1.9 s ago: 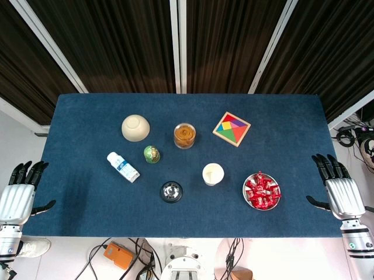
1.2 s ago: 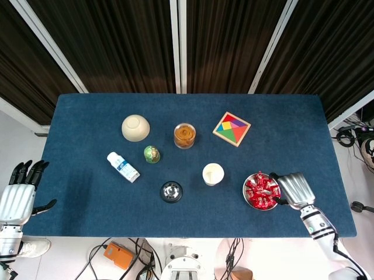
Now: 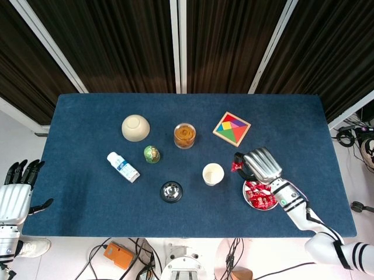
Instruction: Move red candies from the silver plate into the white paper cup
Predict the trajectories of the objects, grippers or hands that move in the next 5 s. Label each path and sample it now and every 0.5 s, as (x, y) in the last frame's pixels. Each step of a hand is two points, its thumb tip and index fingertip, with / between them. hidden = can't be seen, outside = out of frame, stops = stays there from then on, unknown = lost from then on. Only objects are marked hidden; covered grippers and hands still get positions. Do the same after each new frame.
red wrapped candy: (237, 166) (215, 173) (211, 177) stops
red wrapped candy: (257, 198) hidden (257, 198) (257, 198) (258, 198) (256, 186) (230, 168) (213, 173) (214, 175) stops
left robot hand: (53, 199)/(44, 162) (51, 198)/(43, 160) (50, 198)/(42, 160) (51, 200)/(42, 162) (50, 201)/(40, 163) (50, 200)/(40, 162) (51, 200)/(41, 162) (49, 200)/(39, 163) (48, 202)/(38, 164) stops
right robot hand: (238, 170)/(236, 162) (219, 174)/(213, 163) (235, 181)/(223, 154) (258, 205)/(250, 182) (261, 205)/(255, 192) (256, 191)/(253, 181) (229, 173)/(227, 164) (218, 180)/(213, 169) (242, 192)/(234, 178) (255, 200)/(248, 185) (252, 196)/(247, 185)

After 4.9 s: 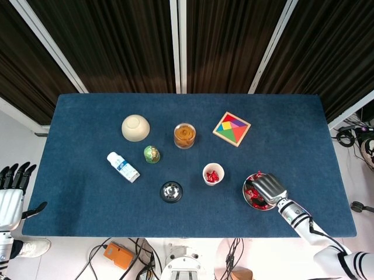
red wrapped candy: (252, 193) (245, 179) (218, 174) (209, 175) stops
red wrapped candy: hidden (260, 191) hidden (260, 191) (260, 191) (259, 191) (253, 186) (230, 176) (215, 175) stops
right robot hand: (253, 199)/(248, 188) (246, 183)/(242, 174) (221, 177)/(217, 170) (234, 179)/(227, 164) (259, 191)/(252, 173) (265, 196)/(260, 183) (257, 186)/(255, 178) (234, 176)/(234, 170) (218, 173)/(216, 167) (235, 179)/(231, 170) (258, 186)/(255, 174)

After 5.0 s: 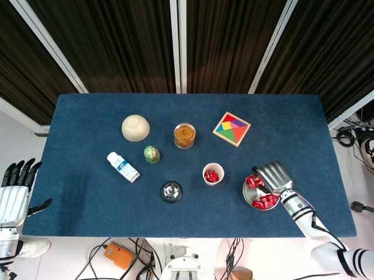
red wrapped candy: (251, 181) (251, 182) (251, 182) (246, 180) (225, 169) (210, 173) stops
right robot hand: (258, 186)/(255, 174) (256, 188)/(251, 175) (255, 188)/(249, 176) (249, 185)/(246, 175) (227, 174)/(224, 164) (214, 177)/(208, 167) (248, 182)/(243, 170) (263, 183)/(260, 171) (261, 183)/(258, 172) (257, 180)/(257, 174) (254, 174)/(255, 169)

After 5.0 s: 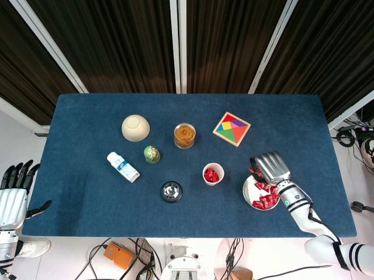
red wrapped candy: (255, 171) (229, 171) (214, 171) stops
red wrapped candy: (267, 182) (267, 182) (267, 182) (267, 182) (267, 182) (265, 183) (260, 185) (255, 187) (253, 185) (236, 173) (217, 171)
red wrapped candy: (261, 185) hidden hidden (261, 185) (261, 185) (259, 185) (255, 186) (250, 187) (247, 187) (247, 187) hidden
right robot hand: (254, 174)/(255, 169) (228, 175)/(227, 168) (226, 175)/(222, 166) (262, 184)/(259, 171) (272, 189)/(268, 177) (269, 191)/(265, 177) (265, 191)/(260, 179) (260, 192)/(255, 182) (258, 189)/(253, 180) (241, 178)/(236, 168) (222, 175)/(216, 165)

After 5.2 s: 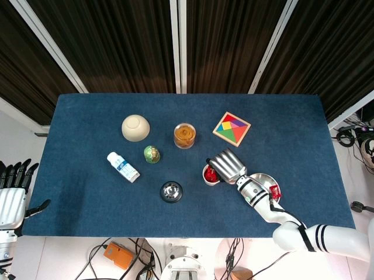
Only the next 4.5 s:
red wrapped candy: hidden hidden (247, 187) (247, 189) (248, 189) (247, 187) (233, 178) (212, 171) (208, 172) (210, 173)
right robot hand: (217, 176)/(211, 167) (228, 177)/(221, 166) (258, 190)/(249, 176) (253, 193)/(243, 180) (253, 192)/(244, 181) (251, 189)/(244, 180) (237, 180)/(232, 172) (217, 173)/(211, 164) (226, 172)/(221, 160) (260, 169)/(256, 149)

